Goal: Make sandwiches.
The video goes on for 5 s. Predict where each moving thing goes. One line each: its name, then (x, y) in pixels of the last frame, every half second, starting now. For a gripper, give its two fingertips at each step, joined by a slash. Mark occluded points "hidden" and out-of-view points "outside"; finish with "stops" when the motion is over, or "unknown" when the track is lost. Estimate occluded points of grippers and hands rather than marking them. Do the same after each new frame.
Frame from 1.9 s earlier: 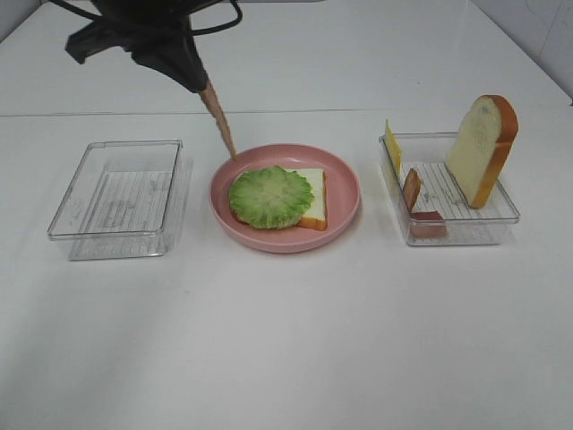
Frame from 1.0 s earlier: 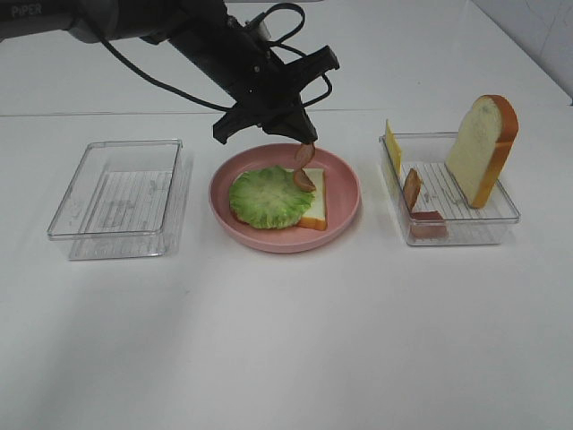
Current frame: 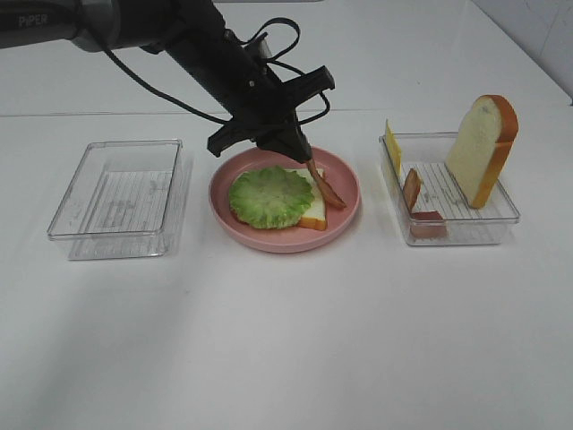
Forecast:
long bacon strip: (321, 181) (286, 183) (278, 189) (271, 194) stops
left gripper: (304, 163)/(312, 159) (259, 171)/(266, 167) (213, 143)/(250, 145) (166, 113)/(237, 120) (43, 119)/(111, 126) outside outside outside outside outside outside

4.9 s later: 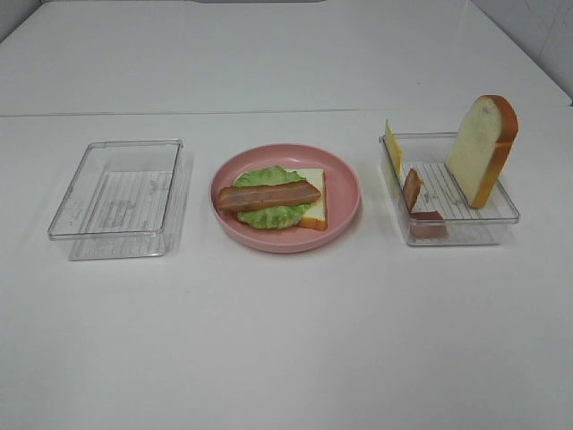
darker bacon strip: (420, 207) (420, 207) (420, 207) (420, 207) (420, 207) (420, 207) (421, 208) (428, 196) (410, 150) (243, 149) (185, 161)
right gripper: outside outside outside (484, 193)/(571, 197) (440, 192)/(521, 194) (393, 191)/(466, 190) (404, 194)/(433, 194) (421, 177)/(431, 176) (409, 125)/(417, 122) (245, 120)/(254, 118) (182, 138)/(190, 136)

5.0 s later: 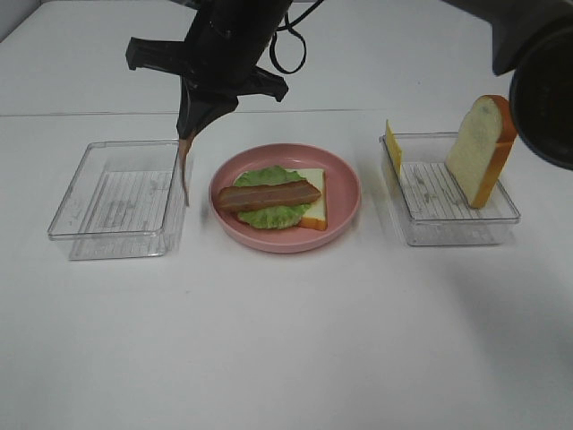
darker bacon strip: (185, 161) (241, 166) (278, 175) (288, 182) stops
yellow cheese slice: (393, 148) (393, 148) (393, 148) (393, 148) (393, 148) (393, 148) (394, 150) (395, 154) (394, 130) (354, 78) (298, 108)
right gripper: (182, 138)/(190, 136) (251, 149)/(258, 147) (299, 165)/(305, 163) (284, 171)/(334, 162) (314, 84)/(383, 71) (349, 112)/(409, 103) (376, 162)/(412, 157) (391, 168)/(400, 165) (393, 135)/(401, 131) (356, 77)/(364, 72) (299, 102)/(308, 98)

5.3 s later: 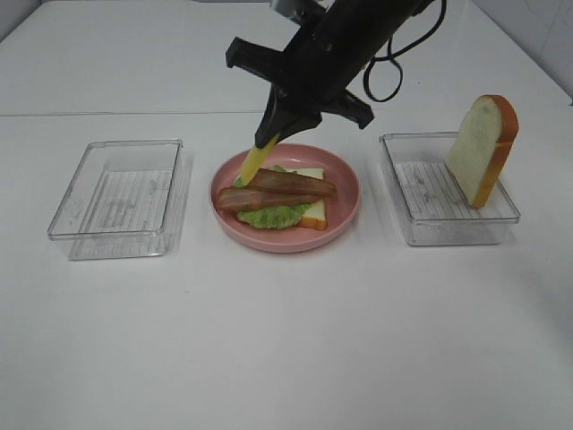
yellow cheese slice: (260, 156) (248, 177) (275, 188) (288, 192) stops
thick white bread slice: (482, 150) (482, 150) (482, 150) (482, 150) (482, 150) (482, 150) (482, 150) (481, 150) (485, 80) (405, 83) (293, 117)
right gripper: (260, 148)/(269, 145) (248, 171)/(258, 169) (268, 191)/(293, 189) (310, 169)/(358, 162) (365, 121)/(435, 107) (408, 130)/(473, 126) (451, 140)/(510, 145) (473, 151)/(506, 144) (479, 81)/(511, 73) (399, 84)/(431, 81) (288, 118)/(318, 123)

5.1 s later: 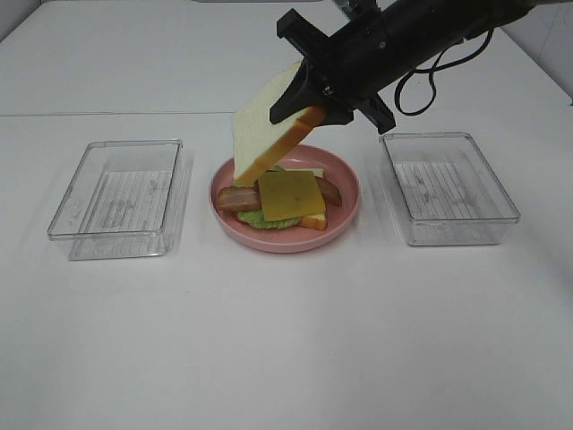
thick white bread slice: (278, 122) (275, 150) (273, 170) (278, 174) (284, 179) (287, 181) (289, 184) stops
right gripper: (273, 123)/(303, 128) (270, 149)/(300, 156) (268, 169)/(298, 176) (276, 172)/(310, 183) (301, 174)/(343, 185) (367, 168)/(419, 168) (433, 163)/(496, 150) outside outside outside outside

